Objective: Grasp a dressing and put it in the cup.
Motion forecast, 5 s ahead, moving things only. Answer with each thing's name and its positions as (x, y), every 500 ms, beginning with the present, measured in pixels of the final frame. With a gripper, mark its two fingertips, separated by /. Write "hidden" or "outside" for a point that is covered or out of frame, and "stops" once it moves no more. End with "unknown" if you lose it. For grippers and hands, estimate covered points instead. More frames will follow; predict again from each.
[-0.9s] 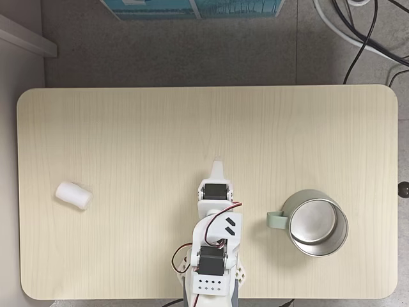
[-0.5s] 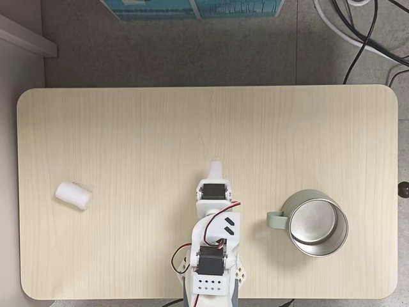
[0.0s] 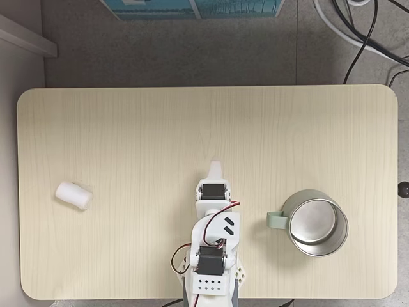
white gauze roll: (73, 195) (73, 195) (73, 195) (73, 195) hidden (73, 195) (73, 195) (62, 192) (86, 174) (173, 162) (273, 194)
white robot gripper: (215, 159)/(215, 162) (207, 160)/(203, 163) (165, 163)/(158, 166) (111, 171)/(96, 184) (90, 179)/(67, 203) (84, 194)/(69, 212) (82, 197)/(70, 214) (68, 187)/(58, 206) (93, 171)/(79, 185) (179, 164)/(166, 173) (267, 188)/(273, 204)

